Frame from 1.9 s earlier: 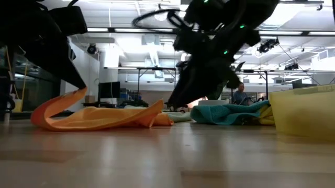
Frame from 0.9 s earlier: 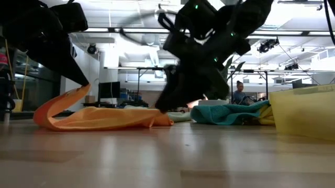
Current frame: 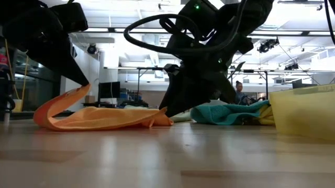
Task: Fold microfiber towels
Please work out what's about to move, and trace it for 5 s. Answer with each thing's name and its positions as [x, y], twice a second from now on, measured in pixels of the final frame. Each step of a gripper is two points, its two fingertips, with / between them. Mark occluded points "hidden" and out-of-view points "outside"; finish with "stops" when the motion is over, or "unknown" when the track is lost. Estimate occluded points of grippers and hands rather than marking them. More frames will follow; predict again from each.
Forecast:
orange microfiber towel: [99, 116] [99, 116] [127, 93] [151, 54] [146, 47] [150, 60] [115, 76] [139, 105] [144, 122] [144, 124] [144, 124]
robot's left gripper: [86, 78]/[86, 78] [86, 77]/[86, 77] [99, 12]/[99, 12] outside outside [80, 5]/[80, 5] outside outside outside outside outside
robot's right gripper: [167, 116]/[161, 111] [162, 112]/[161, 111] [173, 39]/[173, 39] outside outside outside [200, 39]/[200, 39] [265, 17]/[265, 18] [265, 38]/[265, 38] stops

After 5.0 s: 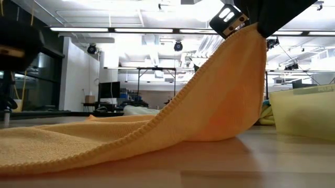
orange microfiber towel: [144, 124] [144, 124] [139, 112] [123, 77] [113, 89] [113, 112] [116, 114] [112, 113] [106, 115] [107, 117] [107, 121]
robot's left gripper: outside outside outside outside outside [50, 82]/[50, 82] [62, 87]/[62, 87] [59, 76]/[59, 76] [62, 75]/[62, 75] [66, 83]/[66, 84] [69, 85]/[69, 87]
robot's right gripper: [264, 39]/[264, 39] [262, 40]/[262, 40] [264, 39]/[264, 39] [276, 8]/[276, 8] [199, 50]/[199, 50] [183, 76]/[183, 76] [192, 85]/[192, 85] [194, 87]/[194, 87] [194, 98]/[194, 98] stops

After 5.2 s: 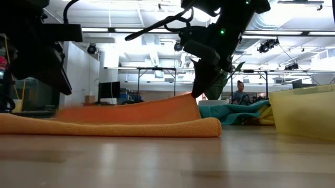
orange microfiber towel: [108, 122] [108, 124] [108, 125] [108, 125] [108, 125] [108, 125] [108, 125] [108, 125] [123, 125] [149, 125] [146, 125]
robot's left gripper: [69, 84]/[68, 87] [76, 58]/[76, 63] [62, 52]/[54, 50] [84, 4]/outside outside outside outside stops
robot's right gripper: [193, 97]/[194, 97] [189, 80]/[193, 77] [193, 73]/[196, 70] [214, 84]/[215, 83] [202, 60]/[208, 69] [195, 83]/[204, 89] [196, 105]/[213, 110] [191, 127]/[210, 131] [206, 134]/[217, 134] [232, 136]/[239, 133] [225, 138]/[233, 137]

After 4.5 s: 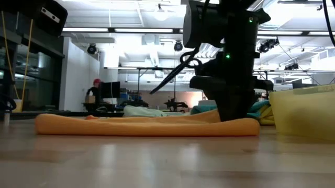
orange microfiber towel: [149, 125] [146, 125] [155, 125] [170, 123] [166, 118] [155, 116] [144, 115] [130, 116] [121, 119] [118, 121] [117, 121]
robot's right gripper: [232, 136]/[239, 133] [225, 138]/[233, 137] [227, 136]/[228, 136] [226, 105]/[226, 105] [206, 94]/[206, 94] [174, 76]/[174, 76] [148, 77]/[148, 77] [129, 75]/[129, 75] [114, 86]/[114, 86] [111, 100]/[111, 100] [103, 90]/[106, 95]

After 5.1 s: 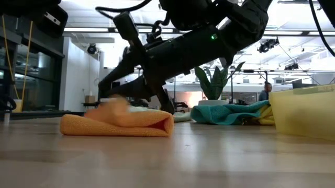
orange microfiber towel: [117, 121] [116, 120] [114, 120] [114, 120] [114, 120] [114, 120] [114, 120] [114, 120] [114, 120] [108, 120] [129, 120]
robot's left gripper: outside outside [63, 10]/[63, 10] [73, 44]/[73, 44] [80, 45]/[80, 45] [93, 44]/[93, 44] [69, 69]/[69, 69] [67, 105]/[67, 105] [69, 105]/[69, 105] stops
robot's right gripper: [100, 85]/[105, 93] [115, 63]/[125, 74] [173, 105]/[182, 105] [200, 83]/[209, 84] [186, 54]/[189, 64] [170, 50]/[174, 59] [165, 59]/[171, 68] [157, 99]/[168, 107] [155, 117]/[169, 125] [140, 122]/[156, 133] [162, 133]/[164, 134]

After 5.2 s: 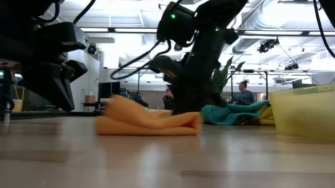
orange microfiber towel: [147, 120] [185, 119] [188, 119] [187, 119] [187, 120] [191, 119] [188, 115] [175, 113] [168, 114] [163, 115] [161, 115]
robot's left gripper: [69, 103]/[69, 103] [72, 101]/[72, 101] [72, 101]/[72, 101] [72, 101]/[72, 101] [71, 100]/[71, 100] [71, 100]/[71, 100] [72, 99]/[72, 99] [73, 99]/[73, 99] [105, 117]/[105, 117] [115, 121]/[115, 121] [114, 122]/[114, 122]
robot's right gripper: [182, 132]/[183, 133] [209, 118]/[210, 118] [204, 116]/[206, 116] [202, 118]/[211, 118] [203, 119]/[211, 119] [210, 116]/[210, 116] [189, 99]/[189, 99] [166, 96]/[166, 96] [154, 100]/[154, 100] [143, 110]/[143, 110] [133, 108]/[135, 109]

